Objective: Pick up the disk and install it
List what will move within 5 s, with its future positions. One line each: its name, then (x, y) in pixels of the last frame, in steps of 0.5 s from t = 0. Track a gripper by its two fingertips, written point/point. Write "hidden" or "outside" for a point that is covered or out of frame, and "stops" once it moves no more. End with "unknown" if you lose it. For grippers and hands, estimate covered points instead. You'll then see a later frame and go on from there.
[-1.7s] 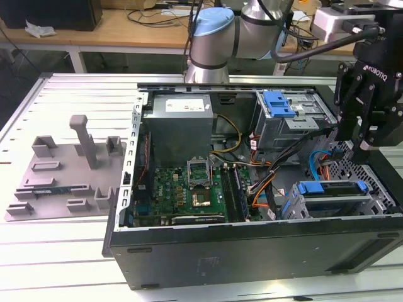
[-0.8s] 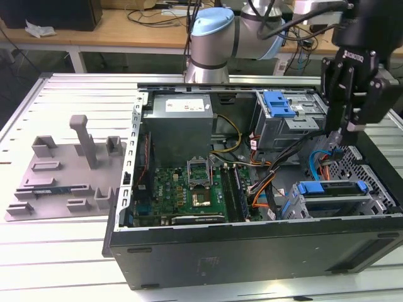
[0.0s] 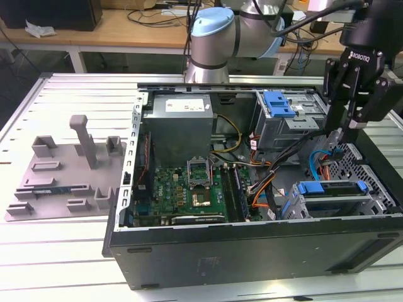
gripper: (332, 128)/(347, 139) (333, 127)/(348, 139) (343, 128)/(359, 139) (345, 128)/(361, 139) (342, 133)/(354, 144) (339, 133)/(351, 143) (339, 139)/(346, 145) (336, 142)/(344, 148) (334, 144)/(341, 150) (332, 146)/(339, 152) (331, 148)/(339, 154)

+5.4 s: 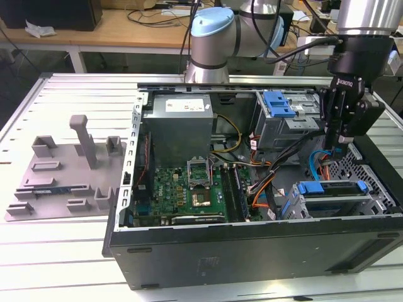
black power connector with colored wires: (331, 155) (331, 155) (331, 155) (331, 155) (330, 155) (330, 156) (332, 157) (335, 159) (337, 161) (339, 163) (340, 166)
gripper: (331, 148)/(339, 154) (331, 148)/(339, 154) (331, 148)/(339, 154) (330, 147)/(338, 153) (332, 149)/(336, 152) (333, 149)/(335, 151) (336, 151)/(338, 153) (340, 153)/(342, 155) (341, 155)/(343, 157) (342, 157)/(344, 159) (344, 160)/(347, 163)

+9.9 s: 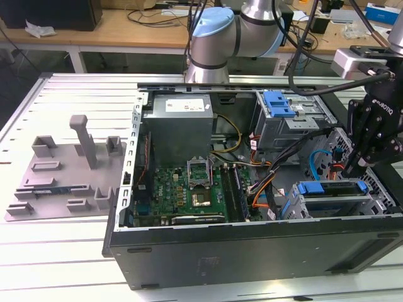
gripper: (353, 169)/(355, 172) (353, 169)/(355, 172) (352, 170)/(354, 173) (352, 170)/(354, 173) (351, 171)/(353, 174) (351, 172)/(353, 175) (351, 173)/(353, 176) (350, 174)/(352, 177) stops

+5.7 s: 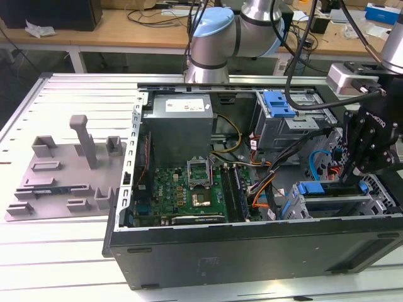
black power connector with colored wires: (342, 180) (342, 180) (343, 179) (343, 179) (343, 179) (343, 179) (344, 178) (345, 176) (346, 174) stops
gripper: (348, 177)/(350, 180) (348, 178)/(350, 181) (349, 177)/(351, 180) (350, 177)/(352, 180) (349, 177)/(351, 180) (349, 178)/(351, 181) (354, 172)/(356, 175) (355, 170)/(357, 174) (354, 167)/(356, 170) stops

